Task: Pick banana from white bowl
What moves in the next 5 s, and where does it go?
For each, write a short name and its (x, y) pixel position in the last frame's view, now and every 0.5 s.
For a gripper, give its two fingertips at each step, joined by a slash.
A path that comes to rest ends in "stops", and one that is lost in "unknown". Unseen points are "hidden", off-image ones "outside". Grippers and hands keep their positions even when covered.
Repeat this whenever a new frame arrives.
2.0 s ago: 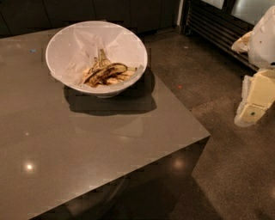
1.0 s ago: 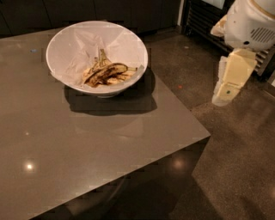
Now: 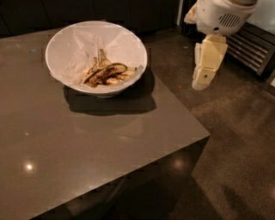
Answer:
robot gripper: (198, 87)/(186, 20) (189, 82)/(176, 17) (177, 74)/(162, 11) (167, 67)/(151, 9) (156, 62)/(140, 9) (149, 60)/(132, 8) (143, 61)/(128, 12) (136, 64)/(127, 25) (133, 67)/(125, 30) (131, 68)/(124, 35) (129, 68)/(122, 40)

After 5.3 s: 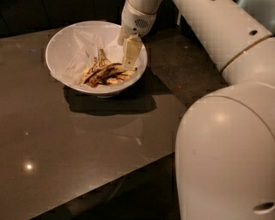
brown-spotted banana: (107, 73) (107, 73) (107, 73) (107, 73) (108, 72) (108, 72) (108, 69) (108, 66) (108, 62) (109, 58) (109, 57)
robot gripper: (127, 68)/(120, 43) (125, 72)/(120, 49) (123, 73)/(119, 54) (121, 73)/(118, 56) (120, 71)/(118, 58) (119, 69)/(117, 61) (118, 64)/(117, 57) (117, 57)/(115, 50) (115, 50)/(113, 43) (113, 43)/(112, 36) (113, 39)/(111, 32)

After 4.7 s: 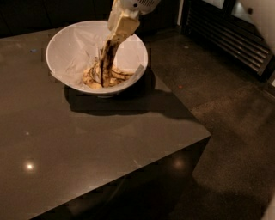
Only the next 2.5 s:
brown-spotted banana: (110, 57) (109, 56) (109, 56) (109, 58) (113, 68) (116, 78)
robot gripper: (113, 40)/(111, 34) (113, 38)/(111, 32) (113, 37)/(111, 30) (113, 39)/(112, 32) (116, 48)/(115, 42) (119, 58)/(118, 52)

